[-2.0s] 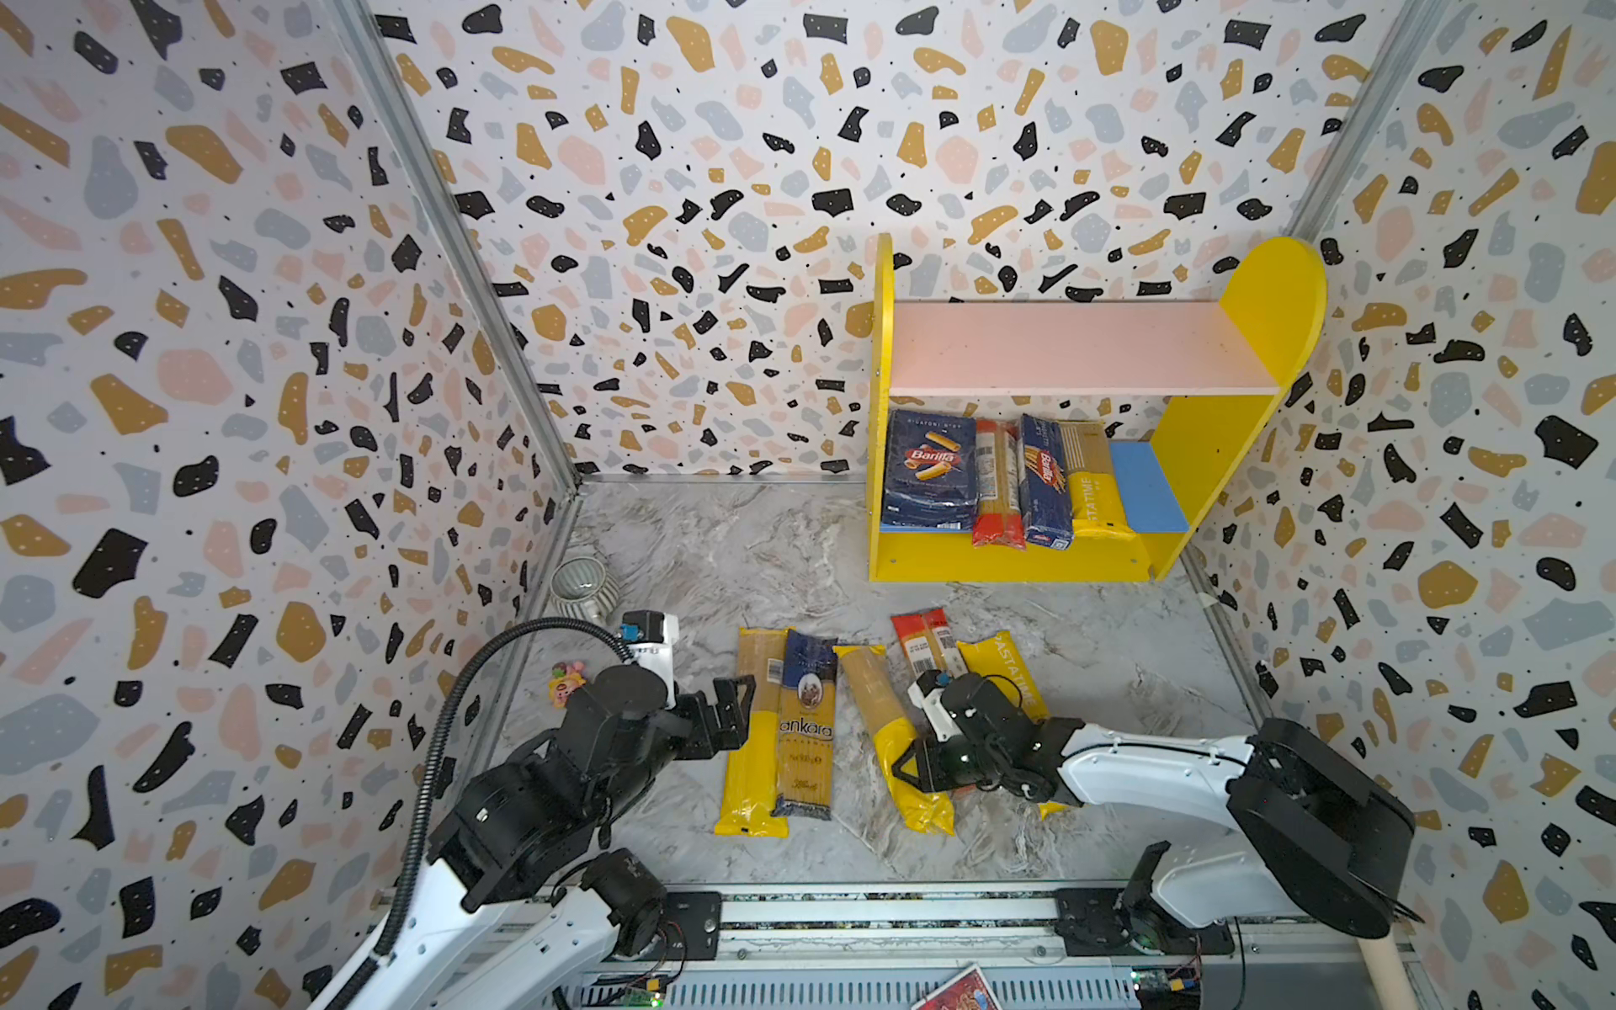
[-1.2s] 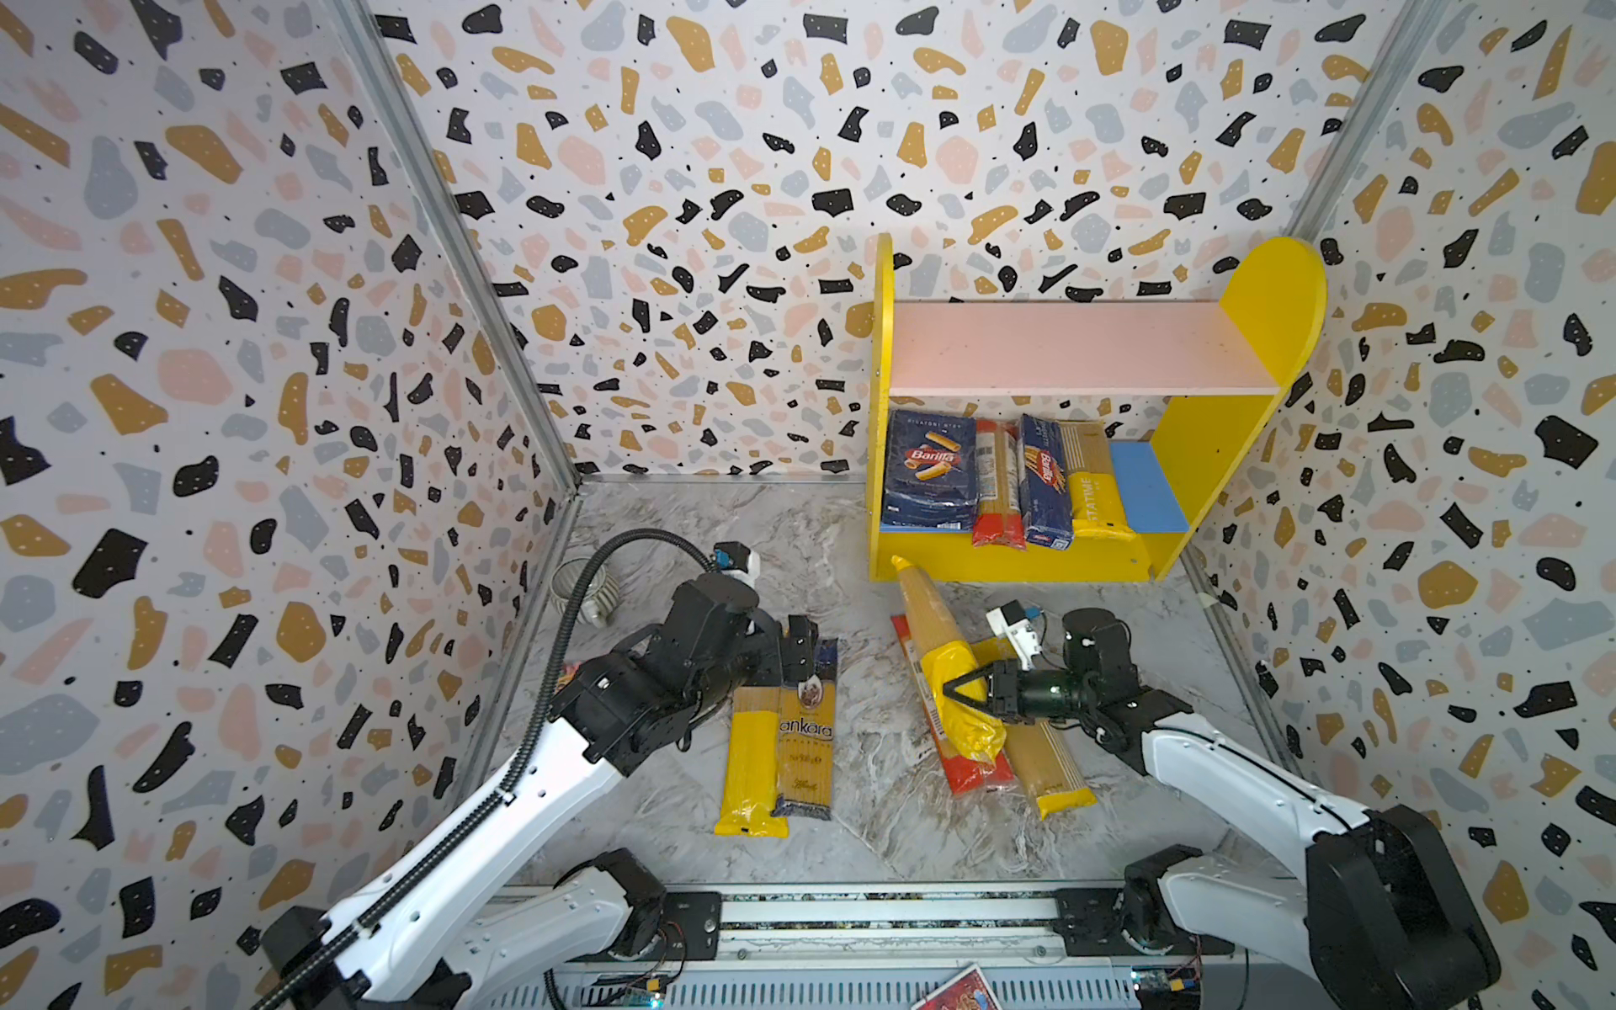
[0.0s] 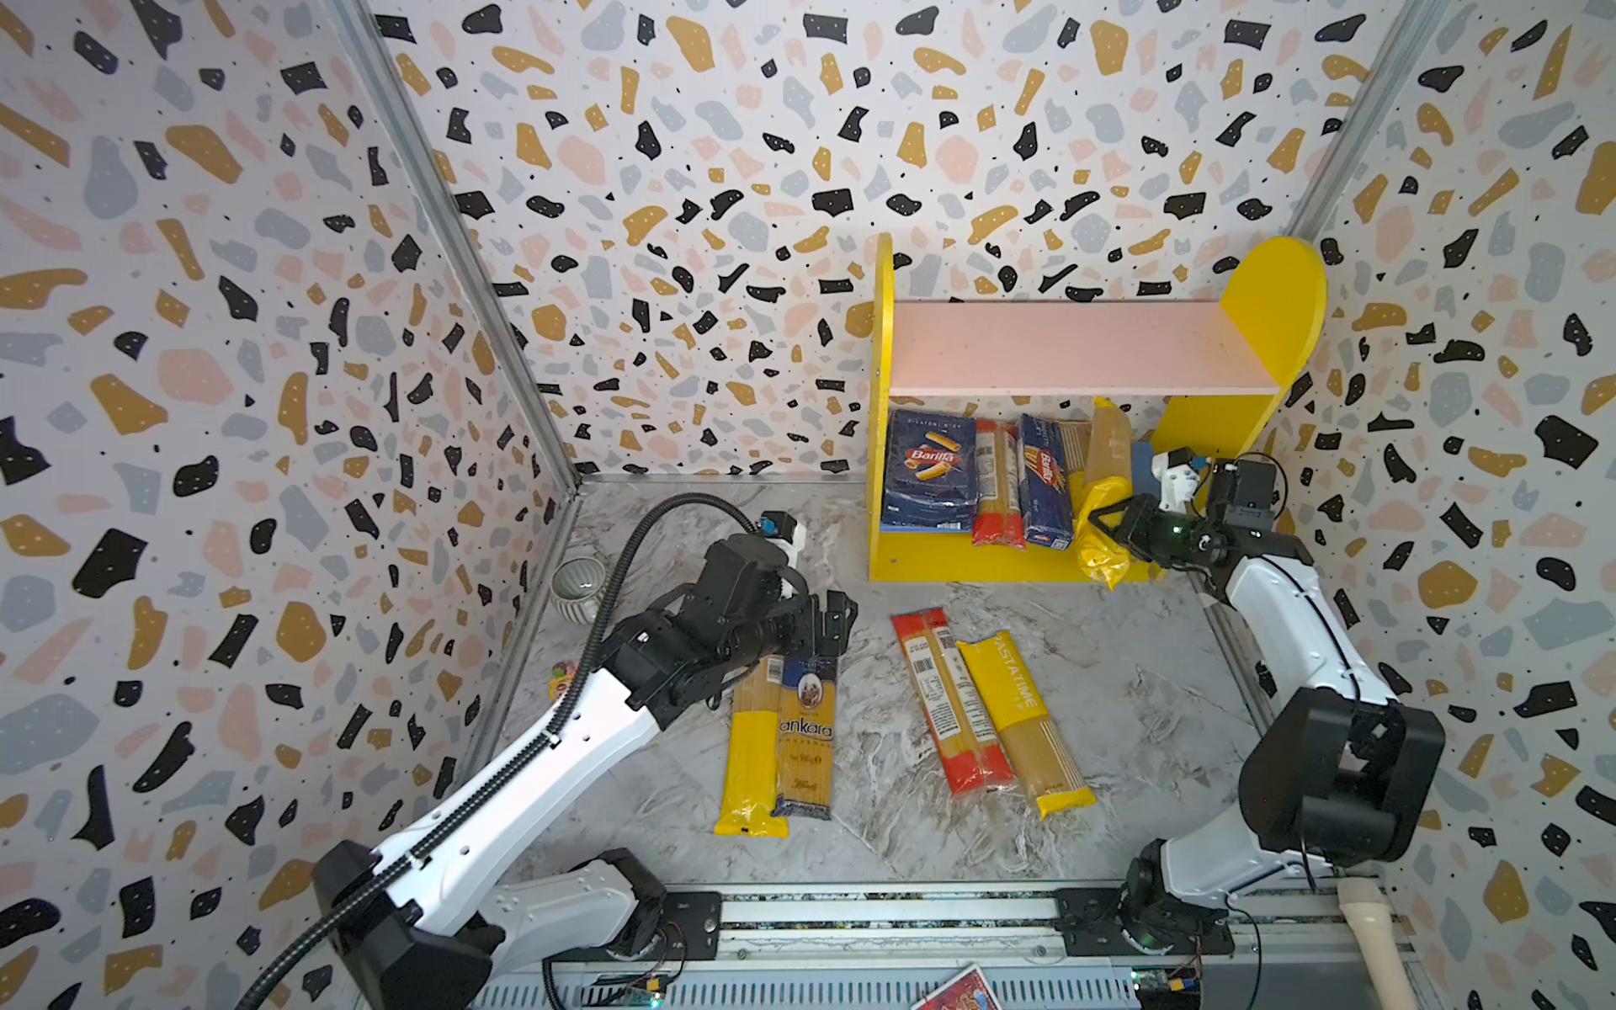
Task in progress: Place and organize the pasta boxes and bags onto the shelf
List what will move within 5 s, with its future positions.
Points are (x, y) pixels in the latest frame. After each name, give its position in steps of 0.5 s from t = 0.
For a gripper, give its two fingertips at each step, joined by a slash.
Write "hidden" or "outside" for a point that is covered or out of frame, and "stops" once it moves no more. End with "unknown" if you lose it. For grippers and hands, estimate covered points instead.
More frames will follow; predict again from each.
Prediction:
yellow spaghetti bag with clear top: (1106, 495) (1133, 478) (1143, 477) stops
robot's left gripper: (787, 604)/(854, 610) (808, 604)/(873, 610) (816, 603)/(881, 610) (815, 600)/(879, 606) (805, 603)/(870, 607) (764, 620)/(830, 623) (744, 609)/(810, 607) (720, 668)/(783, 660) (706, 683)/(769, 671) (723, 686)/(785, 676) (731, 690)/(792, 682)
robot's right gripper: (1089, 514)/(1098, 521) (1117, 494)/(1128, 500) (1134, 491)/(1149, 495) (1137, 494)/(1176, 501) (1107, 503)/(1162, 512) (1054, 541)/(1127, 551) (977, 634)/(1049, 632) (943, 685)/(1011, 673) (944, 693)/(1007, 685) (985, 730)/(1050, 737) (1005, 747)/(1069, 761)

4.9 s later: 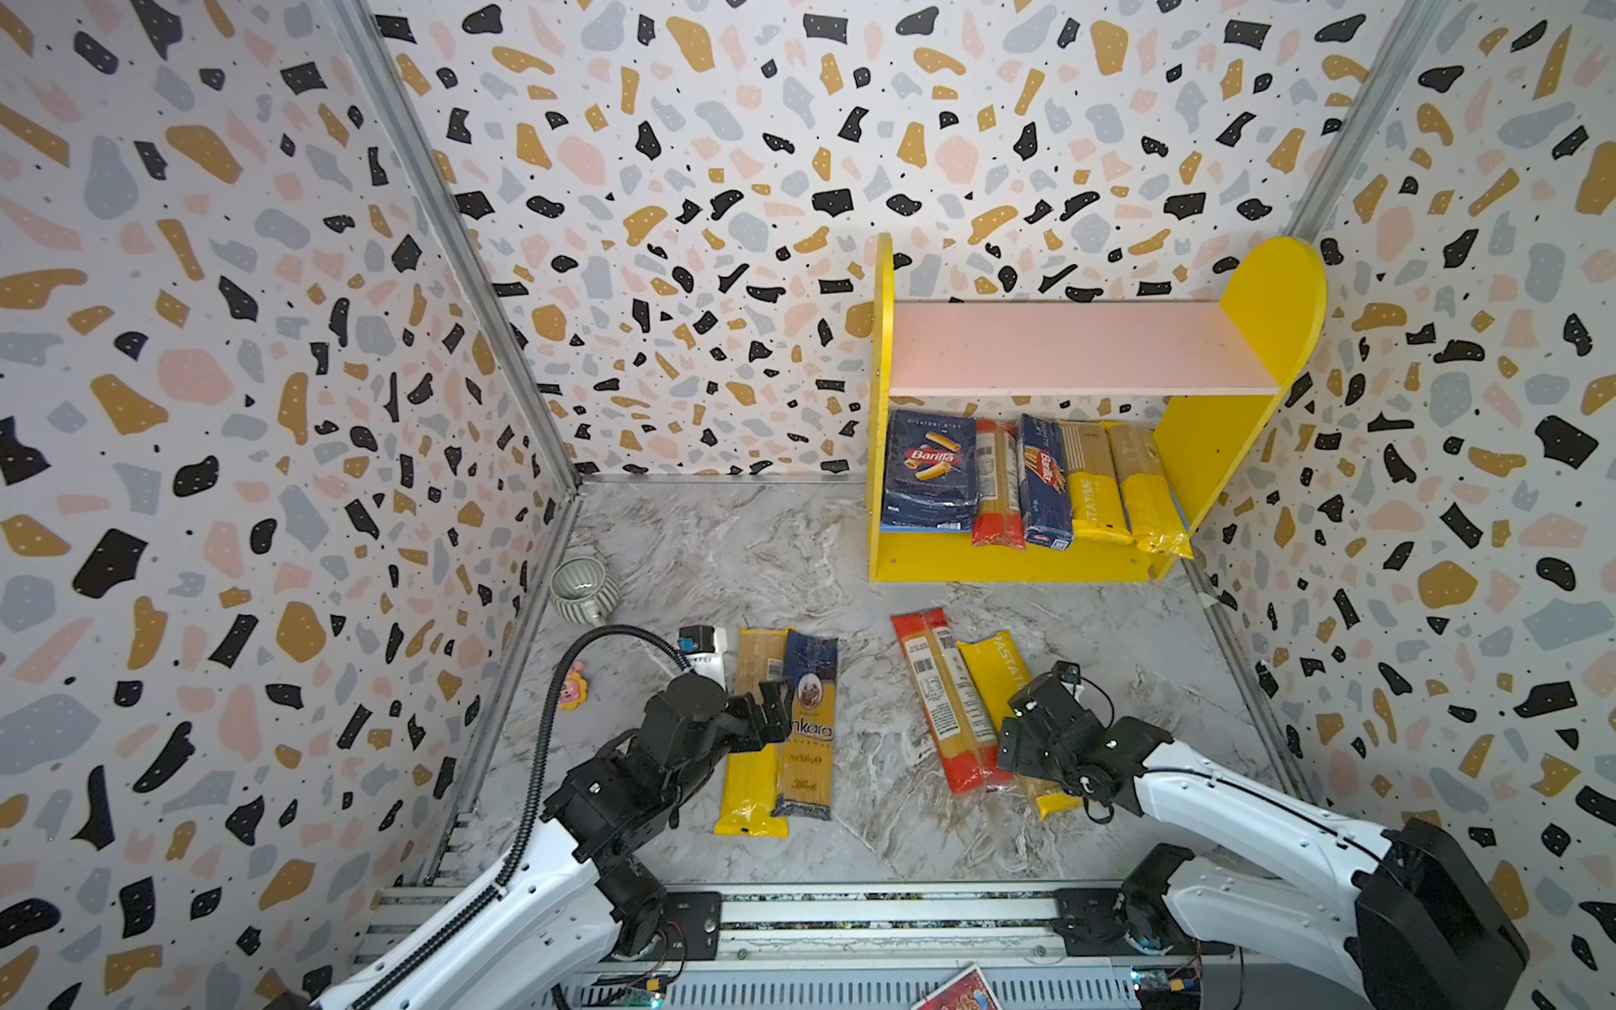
yellow spaghetti bag with clear window: (1025, 722) (1010, 722) (999, 719) (995, 717) (992, 717) (992, 717) (990, 717) (985, 715) (985, 715) (975, 712) (960, 714)
red spaghetti bag: (949, 699) (944, 699) (936, 699) (929, 699) (927, 699) (927, 699) (927, 699) (924, 697) (924, 697) (917, 694) (900, 693)
robot's right gripper: (1007, 741)/(1071, 756) (991, 759)/(1055, 769) (966, 758)/(1029, 760) (953, 758)/(1014, 756) (960, 763)/(1021, 763) (954, 769)/(1015, 769) (948, 760)/(1010, 760) (944, 751)/(1005, 751) (945, 748)/(1005, 750) (936, 749)/(998, 750) (947, 743)/(968, 744)

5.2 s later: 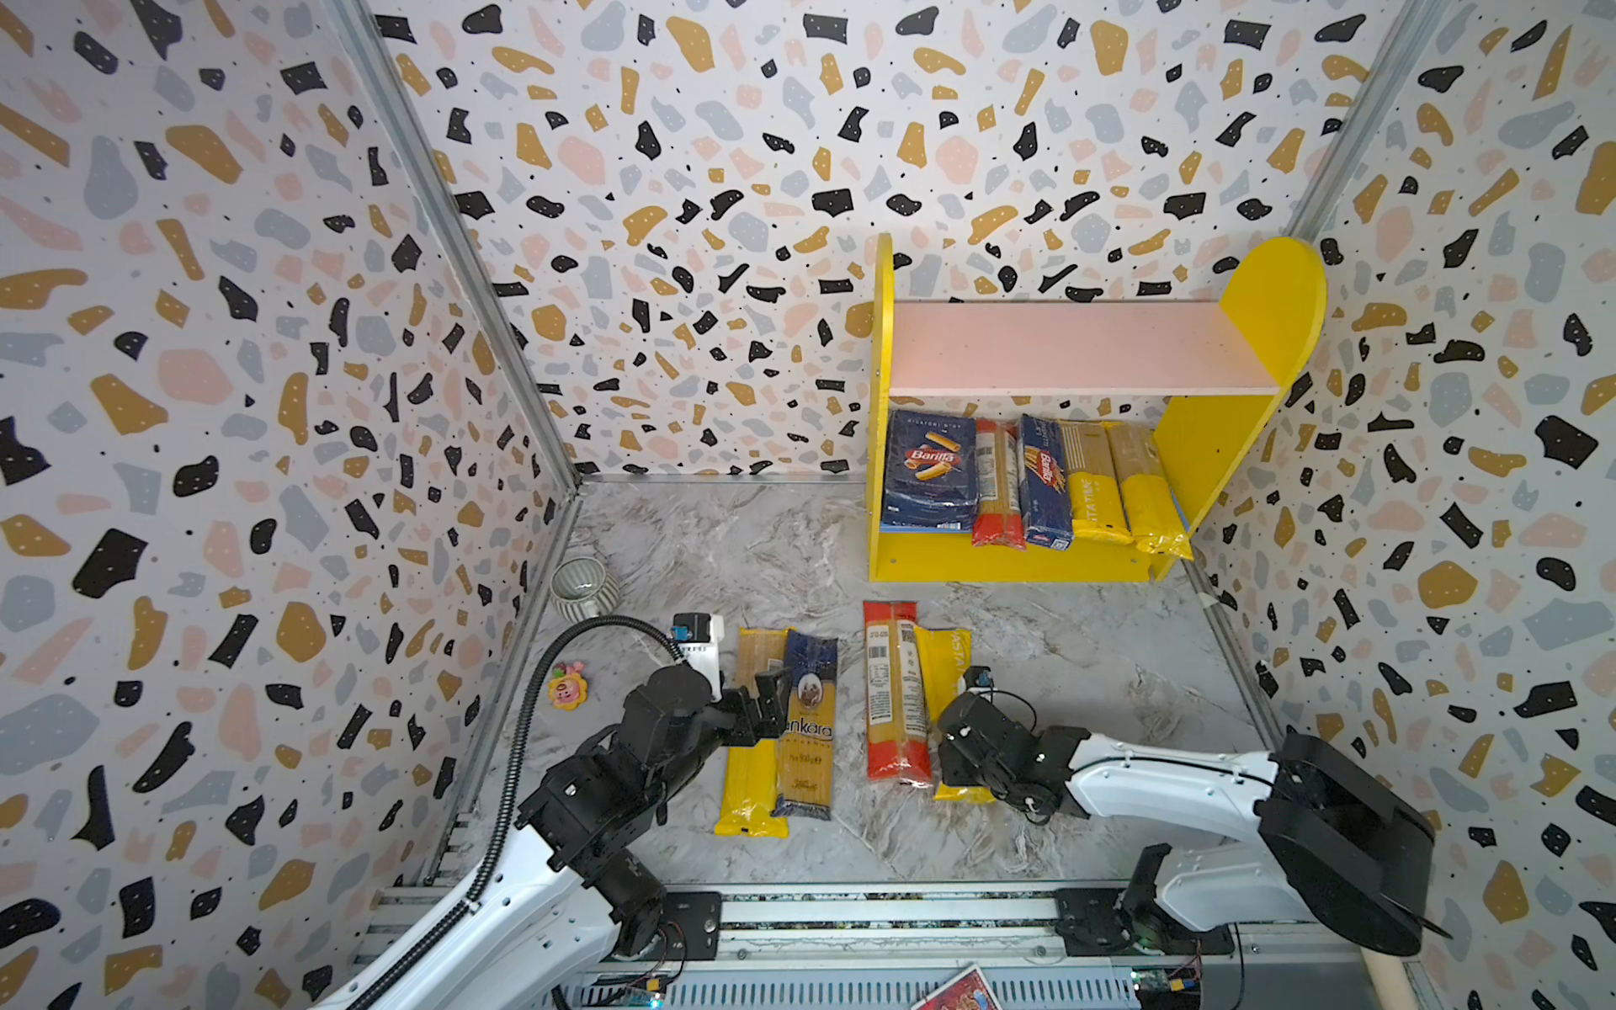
yellow spaghetti bag with clear window: (954, 715) (970, 725) (965, 714) (954, 694) (963, 645) (974, 585) (993, 479) (991, 324) (980, 305) (967, 323) (954, 341)
robot's left gripper: (726, 676)/(789, 674) (724, 667)/(788, 663) (727, 654)/(793, 649) (736, 639)/(803, 633) (743, 632)/(810, 628) (755, 619)/(822, 616) (759, 608)/(827, 607) (766, 610)/(833, 610) (765, 635)/(830, 635) stops
robot's right gripper: (942, 755)/(962, 756) (961, 761)/(978, 765) (957, 757)/(971, 762) (952, 728)/(962, 734) (958, 692)/(965, 698) (976, 634)/(982, 639) (997, 531)/(1003, 537) (986, 377)/(996, 381) (969, 338)/(983, 342) stops

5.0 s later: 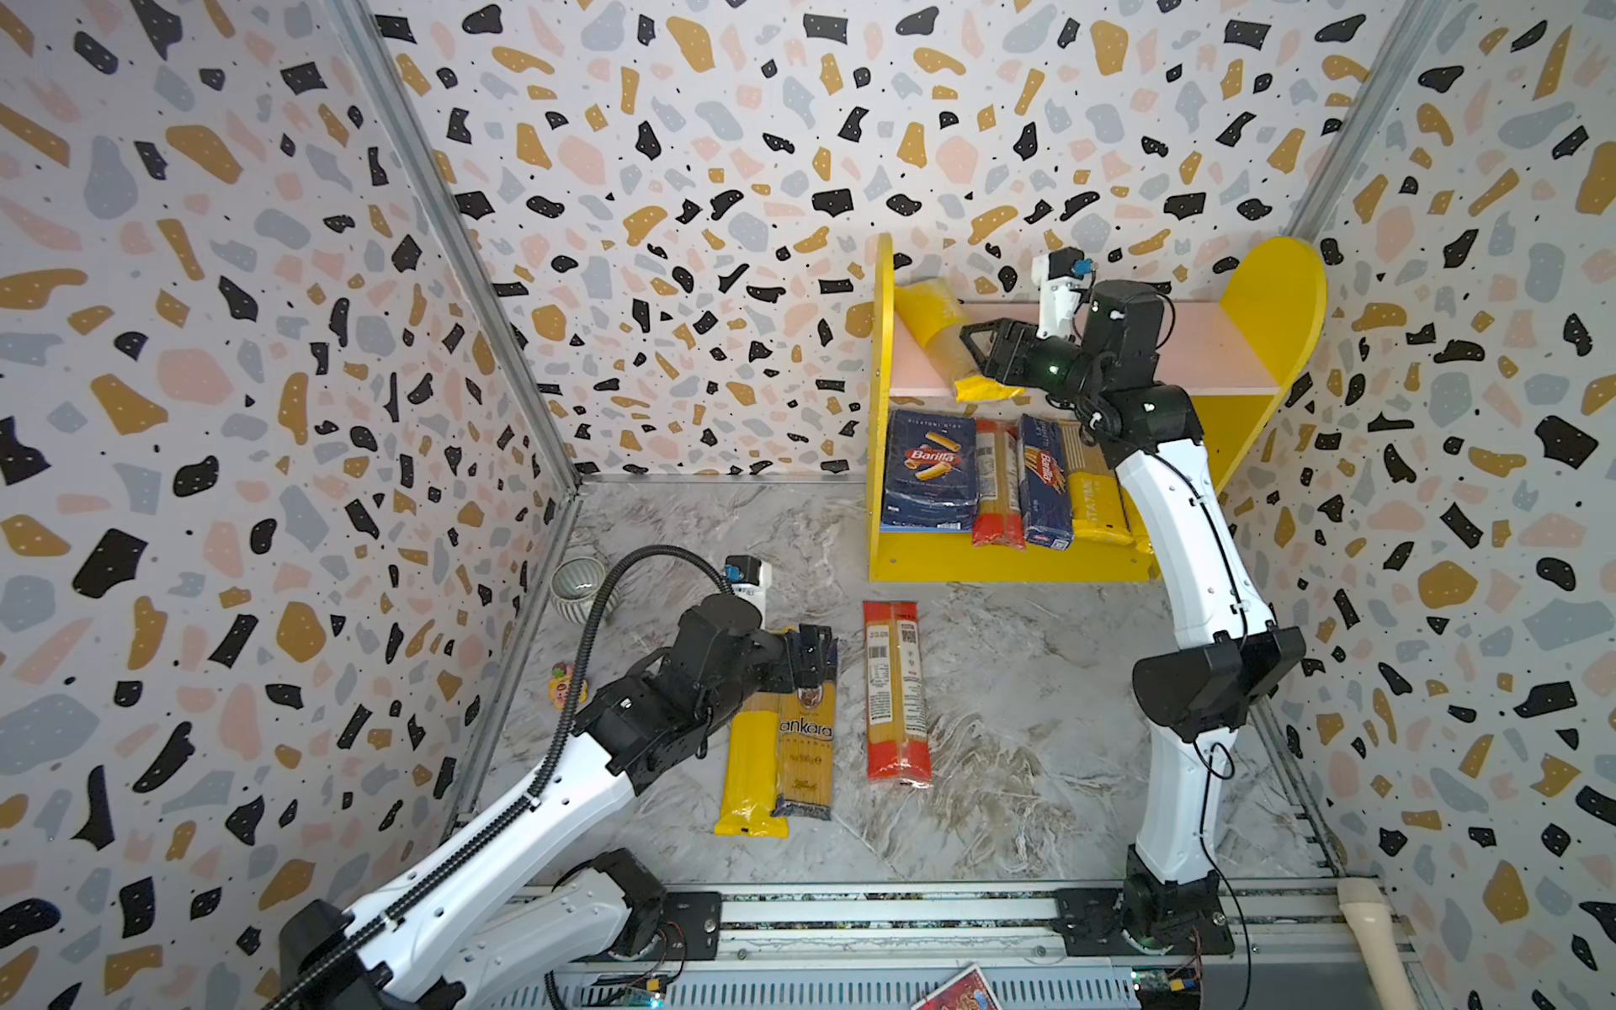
robot's left gripper: (763, 632)/(827, 633) (754, 634)/(820, 634) (747, 639)/(813, 638) (738, 647)/(803, 646) (726, 654)/(792, 651) (710, 665)/(777, 661) (697, 666)/(766, 660) (707, 668)/(775, 662) (705, 676)/(772, 668) (703, 688)/(768, 676) (705, 691)/(768, 679)
robot's right gripper: (959, 332)/(985, 337) (967, 322)/(997, 326) (968, 367)/(1004, 371) (933, 383)/(970, 384) (949, 401)/(1008, 400) (953, 552)/(1015, 539) (915, 723)/(972, 701) (877, 759)/(934, 736) (864, 765)/(921, 743) (852, 761)/(909, 741) (857, 738)/(918, 718)

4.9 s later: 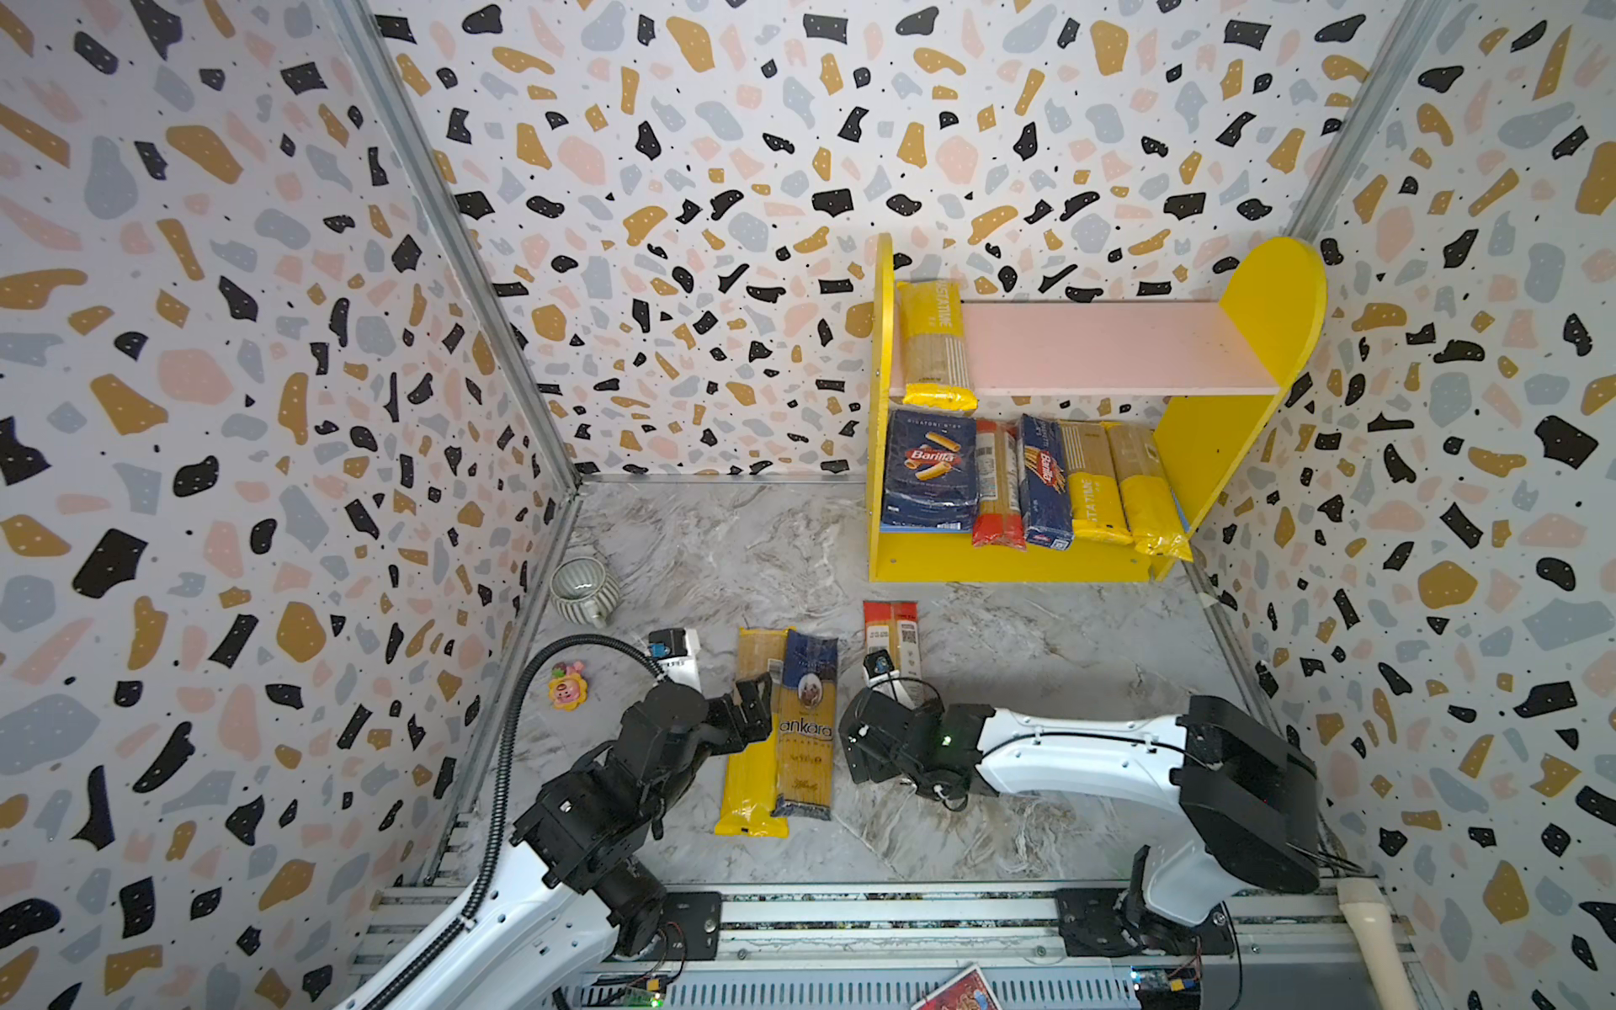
red spaghetti bag: (894, 692) (894, 692) (900, 701) (909, 714) (929, 726) (949, 718) (970, 699) (993, 646) (1023, 457) (1043, 323) (1038, 315)
robot's left gripper: (704, 691)/(767, 678) (706, 691)/(769, 680) (708, 692)/(770, 681) (707, 691)/(769, 680) (709, 675)/(772, 664) (719, 657)/(785, 647) (730, 651)/(796, 642) (771, 635)/(836, 631) (783, 632)/(848, 632) (789, 611)/(855, 615) (792, 614)/(858, 618)
robot's right gripper: (853, 740)/(914, 720) (869, 721)/(929, 709) (873, 714)/(915, 708) (890, 724)/(903, 723) (925, 759)/(935, 759) (944, 750)/(952, 750) (963, 757)/(971, 758) (988, 691)/(996, 689) (1014, 504)/(1026, 503) (1010, 339)/(1024, 341) (1021, 333)/(1047, 338)

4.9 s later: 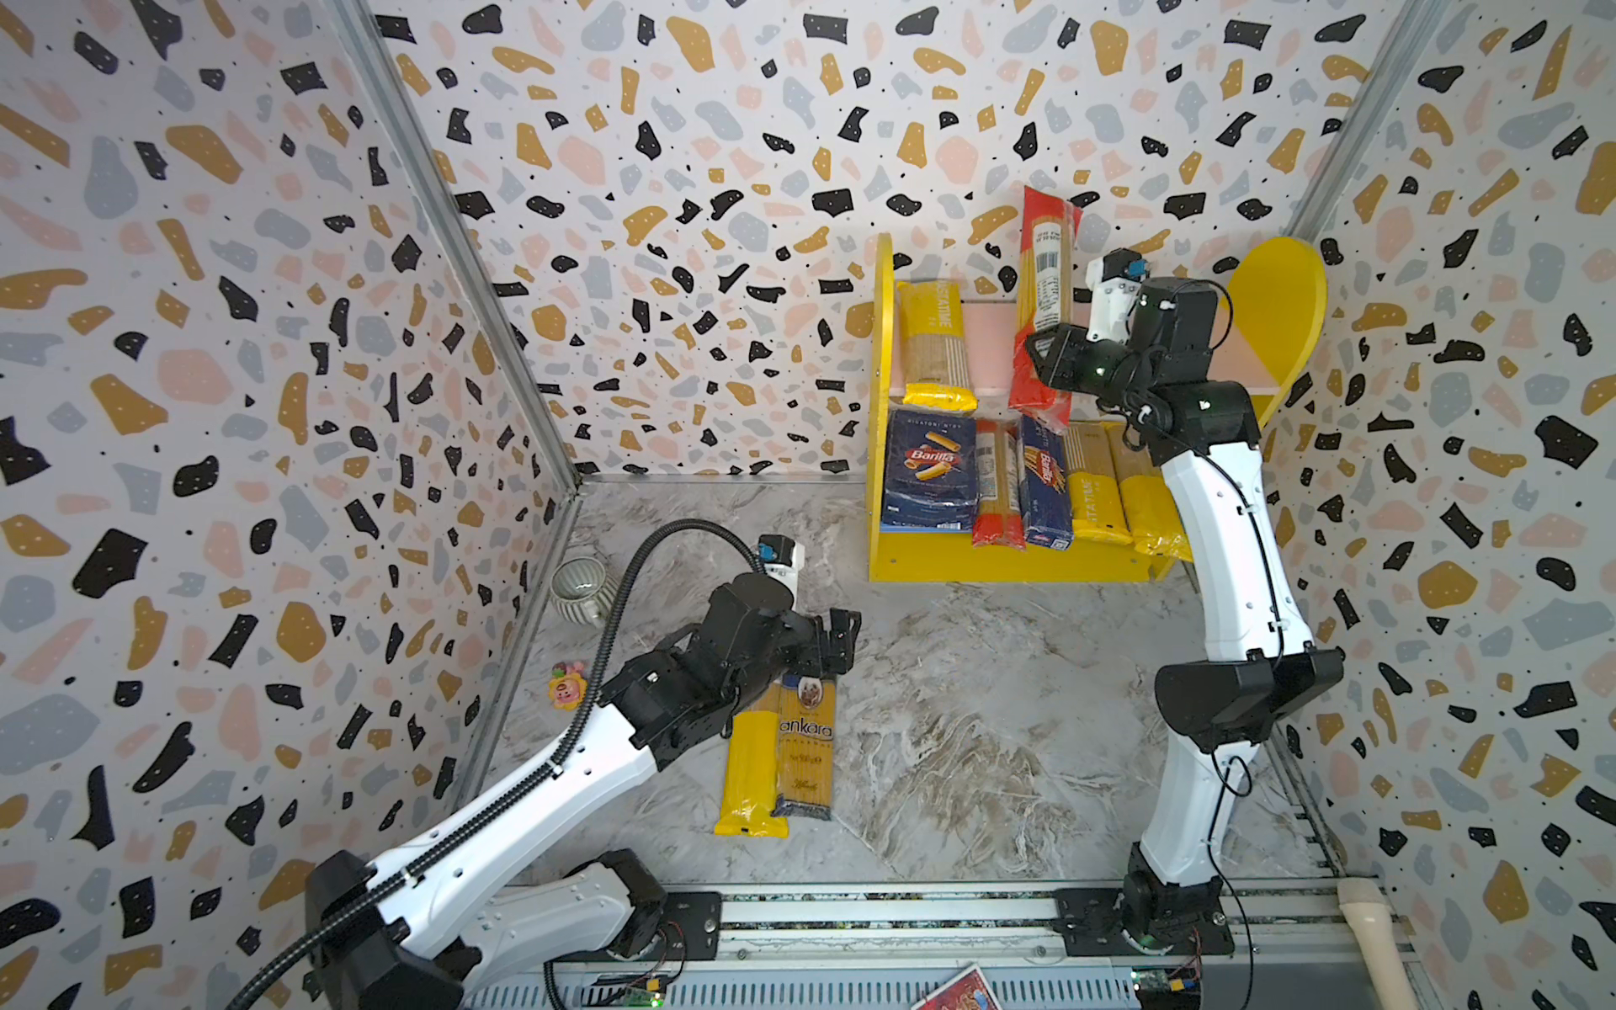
red spaghetti bag: (1043, 303) (1023, 353) stops
robot's left gripper: (791, 614)/(858, 618) (785, 612)/(852, 616) (744, 632)/(812, 632) (693, 668)/(759, 661) (681, 683)/(748, 669) (628, 676)/(699, 653) (626, 675)/(700, 653) (622, 677)/(698, 655) (616, 670)/(692, 644) (618, 665)/(694, 636) (625, 660)/(702, 634)
robot's right gripper: (1025, 339)/(1042, 343) (1016, 320)/(1055, 327) (976, 436)/(1024, 427) (880, 722)/(934, 690) (813, 759)/(869, 725) (793, 729)/(849, 701) (790, 707)/(846, 684) (787, 710)/(841, 687) (772, 698)/(827, 675) (772, 695)/(827, 671) (791, 704)/(845, 682)

